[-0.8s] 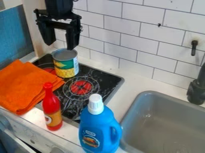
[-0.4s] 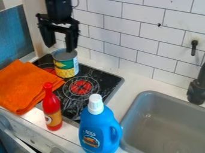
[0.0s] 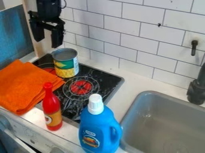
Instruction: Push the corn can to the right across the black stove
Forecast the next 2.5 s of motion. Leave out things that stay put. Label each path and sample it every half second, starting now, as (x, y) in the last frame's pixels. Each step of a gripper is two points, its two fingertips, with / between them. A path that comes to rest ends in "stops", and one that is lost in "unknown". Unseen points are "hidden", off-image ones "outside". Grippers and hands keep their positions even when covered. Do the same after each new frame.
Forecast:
corn can: (66, 63) (66, 63) (69, 64) (72, 66) (80, 68) (94, 71)
robot gripper: (39, 41)/(56, 48) (33, 41)/(49, 47) (34, 50)/(50, 56) (34, 59)/(51, 65) (42, 66)/(59, 72) (62, 68)/(78, 74)

